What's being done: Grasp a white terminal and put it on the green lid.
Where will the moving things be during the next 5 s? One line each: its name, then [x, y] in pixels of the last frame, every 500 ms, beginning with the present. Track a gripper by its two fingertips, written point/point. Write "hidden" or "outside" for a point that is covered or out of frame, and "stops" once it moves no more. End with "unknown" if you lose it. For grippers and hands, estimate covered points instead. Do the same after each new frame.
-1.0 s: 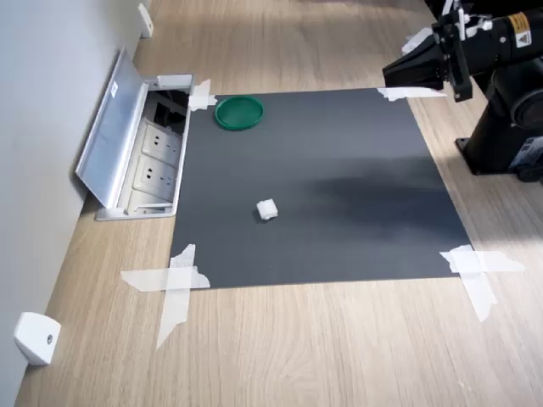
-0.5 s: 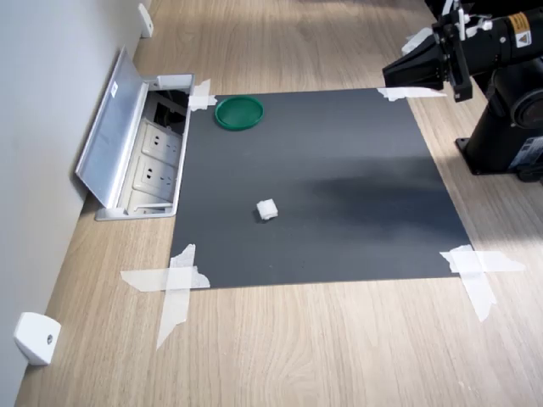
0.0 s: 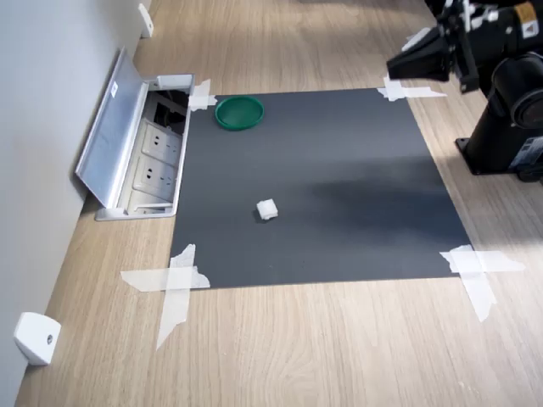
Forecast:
gripper: [391, 72]/[391, 72] [369, 1]/[369, 1] [307, 31]/[307, 31] [282, 74]/[275, 68] [288, 112]/[249, 80] [287, 175]/[254, 144] [274, 189]/[250, 158] [271, 200]/[251, 167] [274, 212]/[256, 180] [278, 222]/[261, 191] [274, 216]/[263, 198]

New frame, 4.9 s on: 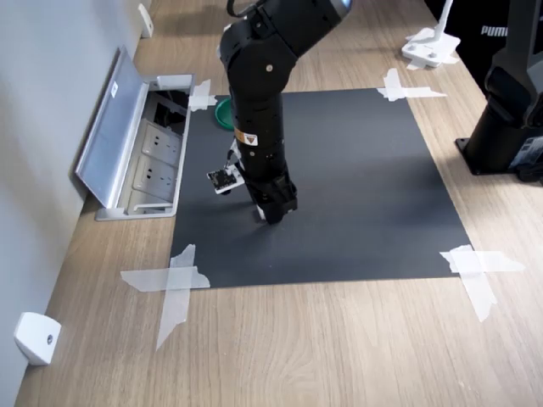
white terminal block: [267, 209] [243, 164] [247, 78] [249, 63] [239, 90] [240, 100] [241, 103] stops
gripper: [277, 219]/[262, 194] [253, 187]/[240, 172] [252, 82]/[239, 72] [257, 59]/[247, 49] [246, 95]/[236, 85] [247, 106]/[237, 96] [245, 99]/[228, 80] [210, 17]/[210, 15] [295, 1]/[295, 0] [370, 60]/[370, 60] [386, 86]/[386, 86]

